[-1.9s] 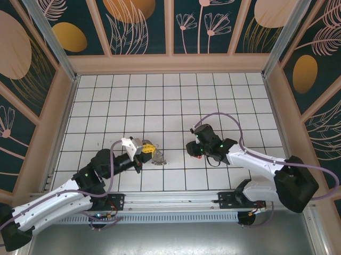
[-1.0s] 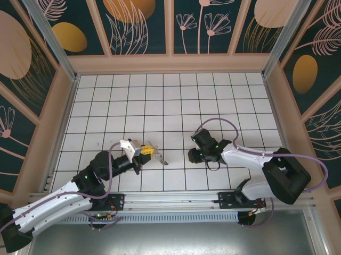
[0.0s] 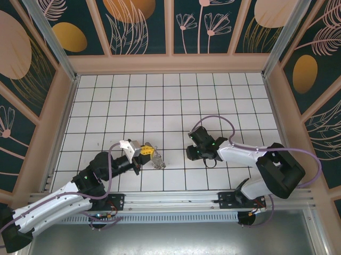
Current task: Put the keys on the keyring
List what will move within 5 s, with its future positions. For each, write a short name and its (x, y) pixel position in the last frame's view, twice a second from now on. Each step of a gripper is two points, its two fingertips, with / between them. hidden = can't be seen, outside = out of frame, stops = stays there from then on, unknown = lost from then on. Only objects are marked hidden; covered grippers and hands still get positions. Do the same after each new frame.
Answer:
robot's right gripper: (190, 153)/(193, 152) (190, 154)/(193, 153) (191, 154)/(192, 154) (191, 152)/(191, 152) (186, 149)/(186, 149) (183, 155)/(183, 155) (182, 157)/(184, 155) (184, 154)/(187, 153) (184, 157)/(187, 156) stops

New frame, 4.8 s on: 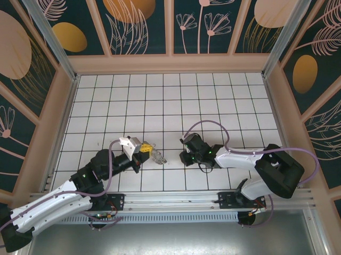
metal keyring holder with rings: (156, 154) (156, 154) (156, 154) (158, 157) (162, 160) (163, 163) (164, 165) stops
red-headed key: hidden hidden (183, 149) (177, 153) (169, 159) stops
robot's left gripper: (152, 147)/(152, 147) (152, 148)/(152, 148) (152, 147)/(152, 147) (153, 148)/(153, 148) (158, 153)/(159, 153) (162, 158)/(162, 158) stops
robot's right gripper: (183, 156)/(185, 155) (183, 156)/(184, 156) (183, 151)/(183, 151) (175, 152)/(175, 152) (172, 156)/(172, 156) (173, 157)/(173, 157) (171, 159)/(171, 159) stops

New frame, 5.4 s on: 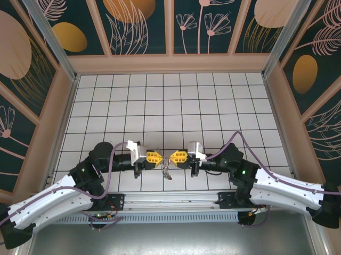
red-headed key: (169, 161) (169, 161) (168, 161) (167, 161) (166, 160) (165, 160) (164, 161) (163, 162) (163, 164) stops
robot's right gripper: (171, 158)/(171, 158) (170, 159)/(170, 159) (169, 159)/(169, 159) (168, 158)/(168, 158) (167, 158)/(167, 158) (166, 158)/(166, 158) (165, 158)/(165, 158) (164, 160)/(164, 160) (165, 161)/(165, 161) stops

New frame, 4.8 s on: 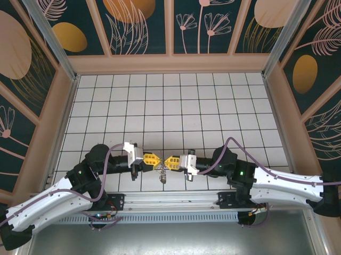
metal keyring holder with rings: (163, 169) (163, 168) (161, 169) (161, 169) (161, 168) (161, 168) (161, 168) (161, 167) (162, 162) (162, 163) (164, 165)
robot's left gripper: (160, 160)/(160, 160) (160, 160)/(160, 160) (159, 161)/(159, 161) (159, 161)/(159, 161) (159, 160)/(159, 160) (162, 164)/(162, 164) (163, 164)/(163, 164) (163, 163)/(163, 163) (163, 153)/(164, 157) (164, 156)/(164, 156) (162, 158)/(162, 158)
robot's right gripper: (166, 163)/(166, 163) (165, 162)/(165, 162) (168, 164)/(168, 164) (168, 165)/(168, 165) (170, 167)/(170, 163) (169, 164)/(169, 161) (168, 166)/(168, 162) (165, 164)/(165, 163) (164, 157)/(164, 157) (166, 156)/(166, 156) (165, 158)/(165, 156)

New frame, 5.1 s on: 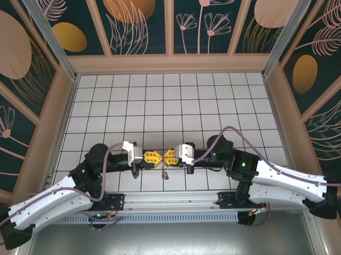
robot's left gripper: (162, 158)/(162, 158) (163, 154)/(164, 157) (166, 152)/(166, 152) (164, 153)/(164, 153) (163, 156)/(163, 156) (164, 155)/(164, 155) (164, 152)/(165, 155) (165, 153)/(165, 153) (162, 155)/(162, 155) (163, 155)/(163, 155) (165, 152)/(165, 154)
robot's right gripper: (165, 158)/(165, 157) (165, 155)/(165, 155) (168, 152)/(168, 152) (167, 154)/(167, 153) (166, 157)/(166, 152) (165, 157)/(166, 154) (167, 155)/(167, 155) (168, 154)/(168, 154) (167, 156)/(167, 152) (166, 157)/(166, 154) (168, 154)/(168, 154)

